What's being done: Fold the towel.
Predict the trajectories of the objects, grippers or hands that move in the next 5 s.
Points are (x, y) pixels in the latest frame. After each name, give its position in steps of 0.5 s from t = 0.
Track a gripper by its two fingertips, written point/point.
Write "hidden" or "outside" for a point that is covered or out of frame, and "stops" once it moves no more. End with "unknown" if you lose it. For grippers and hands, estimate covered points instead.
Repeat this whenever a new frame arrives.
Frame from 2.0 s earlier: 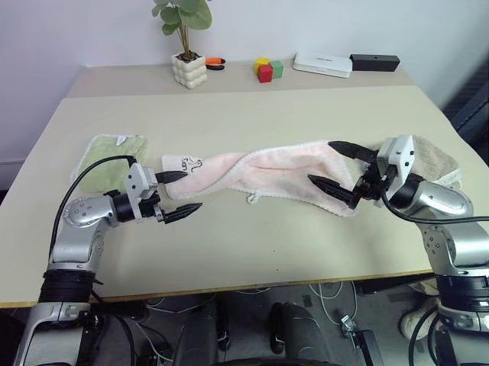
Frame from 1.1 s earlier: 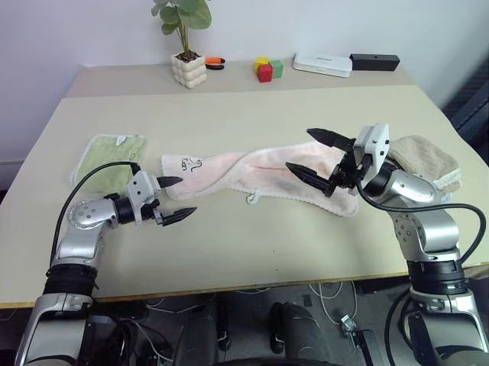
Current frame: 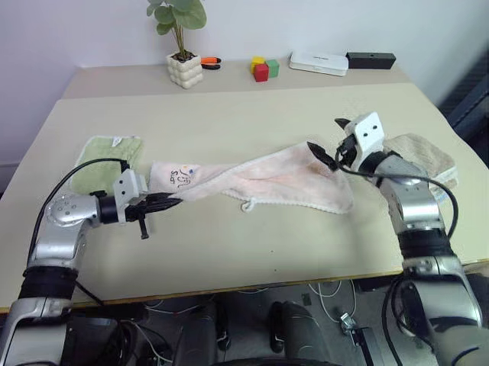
pink towel: (262, 179) (258, 182) (257, 182) (251, 167) (240, 140) (238, 139) (245, 162) (248, 164) (249, 165) (248, 171) (246, 193)
left gripper: (181, 198)/(183, 201) (182, 211)/(184, 213) (183, 212)/(185, 214) (169, 171)/(171, 173) (150, 119)/(153, 121) (158, 134)/(160, 137) (167, 158)/(168, 165) (168, 159)/(169, 166) (167, 161)/(168, 169) (162, 174)/(164, 181) (157, 213)/(159, 220)
right gripper: (335, 120)/(307, 142) (319, 133)/(297, 150) (310, 143)/(297, 154) (312, 126)/(310, 129) (319, 101)/(317, 104) (315, 126)/(310, 133) (319, 163)/(304, 194) (310, 178)/(302, 201) (302, 194)/(300, 204) (315, 205)/(314, 210) (344, 225)/(343, 231)

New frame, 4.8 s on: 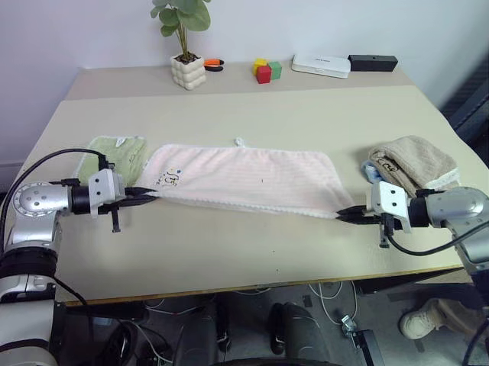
pink towel: (244, 179) (248, 213) (246, 205) (245, 197) (242, 190) stops
left gripper: (157, 191)/(159, 197) (156, 246)/(160, 255) (159, 220)/(164, 227) (163, 194)/(168, 200) (166, 172)/(171, 177) (165, 161)/(179, 182) (167, 137)/(178, 150) (177, 127)/(182, 131) (182, 131)/(184, 132) (190, 127)/(193, 128) (205, 153)/(207, 153)
right gripper: (336, 212)/(335, 218) (355, 245)/(354, 252) (344, 216)/(343, 222) (333, 186)/(332, 192) (322, 165)/(321, 169) (325, 145)/(316, 169) (323, 130)/(311, 150) (322, 136)/(315, 144) (324, 141)/(313, 152) (303, 136)/(295, 144) (299, 144)/(296, 146)

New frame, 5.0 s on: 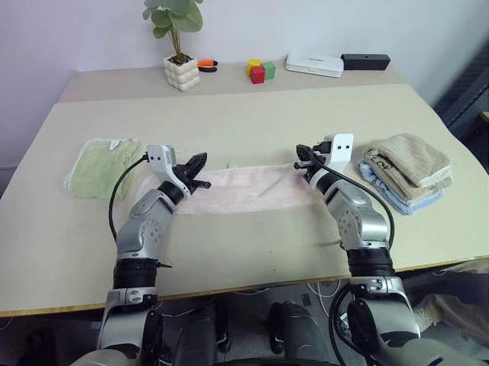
pink towel: (242, 189) (244, 189) (244, 189) (244, 189) (244, 189) (244, 189) (244, 189) (244, 189) (261, 191) (246, 191) (238, 192)
left gripper: (205, 153)/(207, 153) (161, 163)/(164, 164) (156, 156)/(182, 159) (178, 155)/(191, 175) (192, 155)/(201, 184) (197, 157)/(207, 188) (198, 158)/(209, 188) (197, 157)/(209, 186) (200, 156)/(212, 184) (202, 153)/(214, 182) (195, 152)/(208, 181)
right gripper: (299, 144)/(296, 146) (334, 162)/(332, 164) (354, 149)/(325, 149) (352, 185)/(342, 182) (351, 192)/(349, 185) (350, 187)/(347, 180) (345, 189)/(342, 182) (338, 191)/(336, 184) (358, 198)/(355, 192) (316, 184)/(314, 181) (283, 188)/(279, 192)

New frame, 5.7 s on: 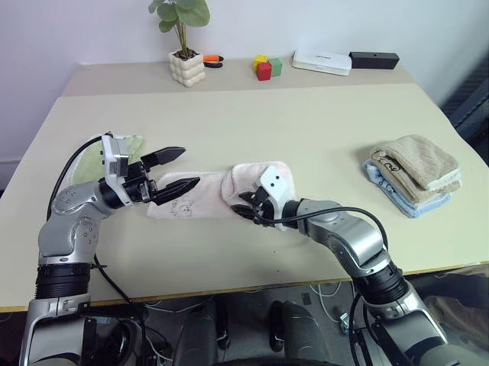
pink towel: (227, 194) (225, 194) (223, 194) (217, 195) (217, 195) (217, 195) (221, 195) (225, 195) (240, 191) (269, 183) (272, 189)
left gripper: (186, 149)/(200, 178) (181, 156)/(196, 179) (175, 164)/(190, 179) (159, 176)/(161, 177) (147, 204)/(147, 199) (143, 223)/(141, 198) (152, 217)/(151, 199) (160, 212)/(162, 201) (183, 169)/(185, 165) (297, 178)/(300, 177) (296, 195)/(313, 216)
right gripper: (238, 194)/(231, 207) (238, 189)/(229, 203) (236, 186)/(232, 192) (231, 183)/(229, 185) (223, 169)/(205, 195) (257, 140)/(238, 171) (265, 135)/(244, 166) (273, 131)/(251, 161) (332, 166)/(314, 195) (348, 165)/(325, 195) (361, 159)/(334, 188)

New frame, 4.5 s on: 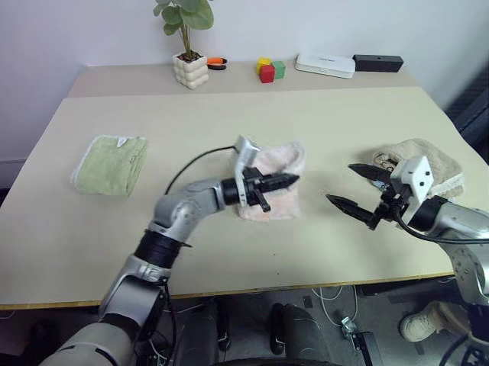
pink towel: (269, 183) (272, 189) (272, 189) (270, 190) (264, 191) (264, 191) (264, 191) (266, 191) (272, 191) (279, 191) (274, 178)
left gripper: (297, 178)/(300, 177) (296, 195)/(313, 216) (264, 131)/(283, 140) (267, 151)/(270, 151) (258, 162)/(261, 163) (240, 131)/(244, 128) (233, 185)/(237, 181) (241, 197)/(245, 193) (252, 195)/(256, 191) (265, 194)/(269, 190) (258, 181)/(262, 177)
right gripper: (348, 165)/(325, 195) (361, 159)/(334, 188) (356, 117)/(322, 133) (285, 147)/(282, 149) (291, 172)/(289, 175) (314, 160)/(311, 162) (325, 150)/(319, 155) (330, 147)/(315, 164) (335, 159)/(314, 190) (339, 164)/(319, 200) (344, 177)/(327, 213)

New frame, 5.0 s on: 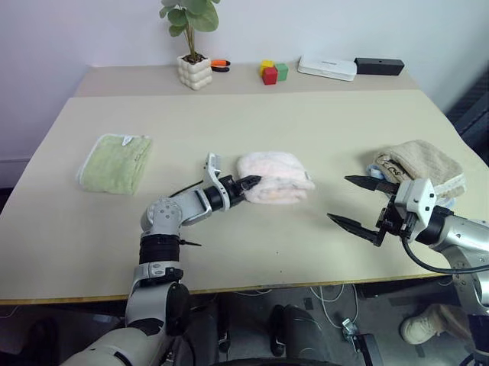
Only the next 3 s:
pink towel: (274, 178) (184, 114) (93, 111) (98, 137) (104, 150) stops
left gripper: (258, 181)/(262, 177) (177, 117)/(179, 113) (90, 114)/(89, 109) (99, 145)/(98, 138) (109, 168)/(108, 157) (160, 175)/(177, 175) (188, 149)/(211, 164)
right gripper: (344, 177)/(327, 213) (329, 164)/(313, 197) (323, 157)/(309, 190) (321, 154)/(307, 188) (319, 153)/(305, 187) (319, 150)/(306, 184) (327, 151)/(315, 188)

